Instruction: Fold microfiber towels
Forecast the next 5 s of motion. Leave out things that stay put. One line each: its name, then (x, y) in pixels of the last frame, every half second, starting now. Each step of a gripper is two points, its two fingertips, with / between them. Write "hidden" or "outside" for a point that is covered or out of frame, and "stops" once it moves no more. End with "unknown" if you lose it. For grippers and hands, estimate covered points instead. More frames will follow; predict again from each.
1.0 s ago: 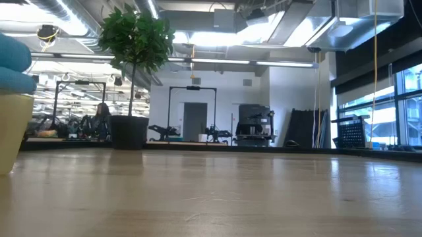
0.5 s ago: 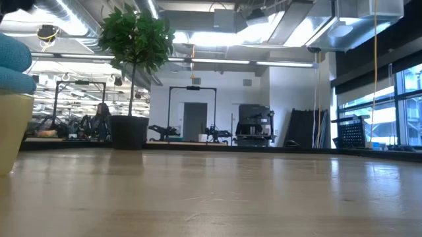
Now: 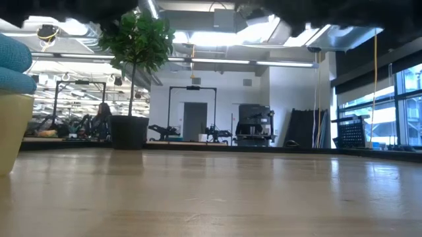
robot's left gripper: (135, 1)/(135, 1) (124, 8)/(124, 7) (100, 5)/(100, 5) (110, 42)/(110, 42) (105, 54)/(105, 54) (102, 52)/(101, 52) (102, 52)/(102, 52) (101, 52)/(101, 52) (105, 55)/(104, 54) stops
robot's right gripper: outside/(257, 4) (297, 40)/(297, 40) (327, 35)/(327, 35) (337, 47)/(337, 47) (343, 66)/(343, 66) (342, 67)/(342, 67) (350, 25)/(350, 25) (342, 53)/(341, 54) (340, 56)/(338, 57) stops

